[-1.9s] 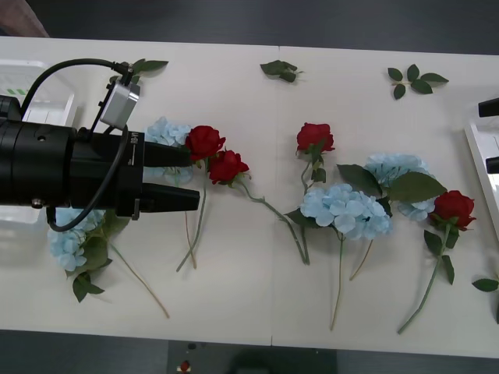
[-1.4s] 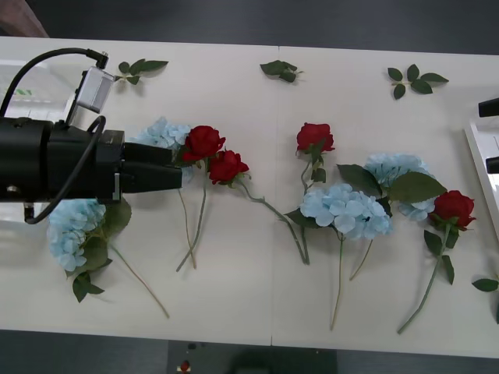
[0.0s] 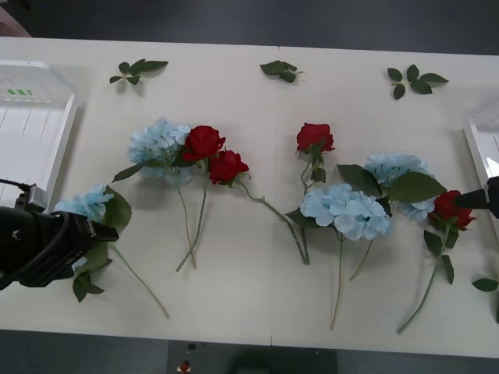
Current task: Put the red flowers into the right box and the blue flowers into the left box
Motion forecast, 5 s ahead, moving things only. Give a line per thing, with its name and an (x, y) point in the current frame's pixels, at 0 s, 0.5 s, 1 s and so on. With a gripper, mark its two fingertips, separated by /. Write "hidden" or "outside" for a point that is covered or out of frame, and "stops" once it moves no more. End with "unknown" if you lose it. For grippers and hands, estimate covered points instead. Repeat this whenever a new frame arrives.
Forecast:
blue hydrangea: (92, 234) (92, 234) (92, 234) (92, 234) (92, 234) (87, 229) (27, 163) (3, 159) (2, 141) (3, 135) (3, 135)
red rose: (444, 238) (444, 238) (444, 238) (444, 238) (442, 237) (444, 228) (481, 192) hidden hidden hidden hidden
robot's left gripper: (113, 238)/(74, 270) (122, 233)/(84, 262) (126, 240)/(88, 266) (137, 244)/(100, 270) (127, 245)/(94, 265) (108, 245)/(107, 245) (31, 182)/(31, 182) outside outside outside (38, 117)/outside
robot's right gripper: (456, 203)/(492, 204) (453, 218)/(496, 229) (431, 239)/(474, 251) (418, 248)/(460, 260) (420, 249)/(442, 255) (431, 248)/(431, 248) (486, 204)/(486, 204) outside outside outside outside

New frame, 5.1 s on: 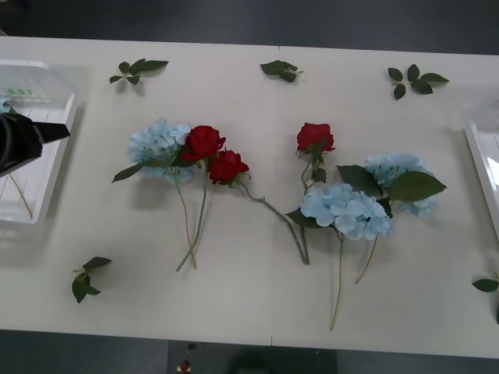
blue hydrangea: (162, 161) (162, 161) (162, 161) (162, 161) (162, 161) (162, 161) (136, 132) hidden hidden (2, 134) (2, 133)
blue hydrangea: (393, 192) (393, 192) (393, 192) (393, 192) (393, 192) (393, 192) (393, 192) (393, 192) (393, 193) (398, 187) (419, 151)
robot's left gripper: (62, 132)/(24, 153) (166, 192)/(126, 207) (177, 184)/(136, 196) (192, 188)/(152, 198) (195, 183)/(159, 192) (183, 194)/(175, 195) (154, 175)/(154, 175) (19, 106)/(19, 106) outside outside outside
robot's right gripper: outside (487, 185)/outside (409, 207)/(444, 215) (380, 222)/(417, 229) (370, 227)/(406, 231) (370, 234)/(408, 236) (375, 233)/(414, 235) (372, 219)/(409, 223) (368, 223)/(403, 227) (385, 225)/(385, 225) (419, 193)/(419, 193)

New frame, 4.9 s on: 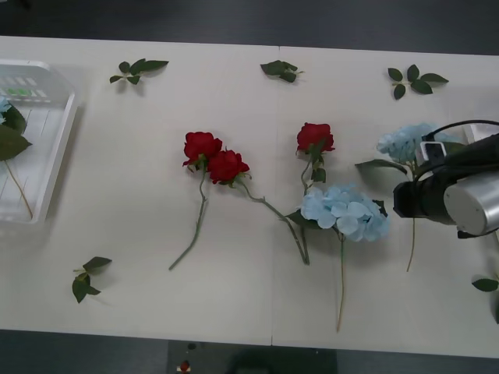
blue hydrangea: (415, 164) (435, 101) (386, 58) (346, 22) (325, 11) (315, 11) (313, 11) (308, 11) (283, 11) (229, 11) (44, 25)
robot's left gripper: outside (38, 128)/outside (145, 148)/(101, 154) (186, 132)/(146, 147) (207, 101)/(168, 119) (279, 118)/(232, 123) (318, 120)/(265, 121) (300, 121)/(292, 122) (293, 117)/(293, 117) (234, 105)/(233, 105) (45, 122)/(45, 122)
robot's right gripper: (408, 204)/(408, 204) (428, 154)/(429, 154) (361, 112)/(361, 112) (324, 73)/(324, 73) (308, 38)/(308, 38) (292, 47)/(292, 47) (292, 47)/(292, 47) (292, 47)/(292, 47) (289, 47)/(294, 46) (286, 48)/(296, 46) (321, 84)/(333, 84)

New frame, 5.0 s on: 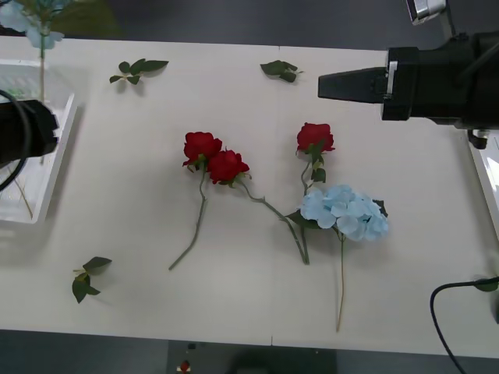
blue hydrangea: (2, 133) (2, 133) (2, 133) (9, 137) stops
blue hydrangea: (44, 25) (2, 66) hidden (29, 113) (34, 116) stops
robot's left gripper: (45, 122)/(45, 122) outside outside outside outside (7, 123)/outside (114, 172)/(74, 171) (182, 188)/(143, 177) (213, 187)/(174, 179) (218, 197)/(181, 187) (219, 189)/(199, 184)
robot's right gripper: (321, 84)/(333, 84) (362, 140)/(392, 150) (390, 186)/(429, 200) (381, 225)/(428, 234) (365, 245)/(412, 247) (351, 252)/(396, 250) (335, 251)/(378, 250) (332, 258)/(374, 258) (346, 266)/(351, 266) (349, 264)/(349, 264) (361, 257)/(361, 257)

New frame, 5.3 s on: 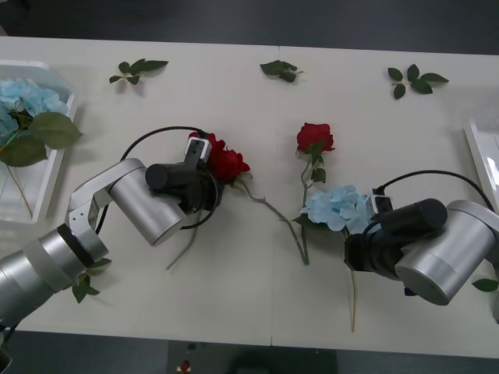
red rose: (203, 174) (187, 151) (210, 98) (289, 53) (321, 48) (315, 44) (312, 42) (311, 41) (311, 42) (316, 45) (371, 50)
robot's left gripper: (209, 186)/(207, 186) (186, 169)/(186, 169) (225, 123)/(225, 123) (318, 61)/(318, 61) (349, 46)/(348, 46) (341, 34)/(340, 35) (338, 31)/(338, 31) (338, 31)/(338, 31) (338, 31)/(338, 31) (363, 9)/(318, 49) (369, 4)/(313, 53)
robot's right gripper: (359, 255)/(361, 255) (338, 244)/(378, 245) (357, 208)/(398, 200) (388, 188)/(423, 174) (441, 197)/(455, 177) (438, 170)/(431, 148) (388, 137)/(386, 121) (362, 122)/(363, 116) (363, 119)/(363, 119) (363, 119)/(363, 119) (427, 119)/(427, 119)

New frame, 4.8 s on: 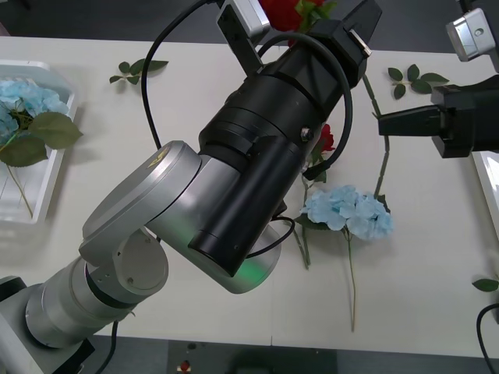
red rose: (324, 50) (442, 49) (497, 72) hidden hidden hidden hidden hidden hidden hidden hidden
robot's left gripper: (369, 4)/(313, 53) (334, 21)/(287, 66) (296, 103)/(261, 138) (288, 158)/(253, 188) (286, 160)/(253, 188) (280, 167)/(247, 193) (276, 174)/(243, 199) (268, 174)/(235, 195) (271, 176)/(235, 193) (271, 177)/(234, 193) (266, 181)/(228, 193)
robot's right gripper: (380, 122)/(380, 122) (489, 118)/(489, 118) outside outside outside outside (487, 176)/outside (408, 217)/(449, 220) (354, 249)/(397, 246) (335, 262)/(376, 258) (336, 261)/(374, 256)

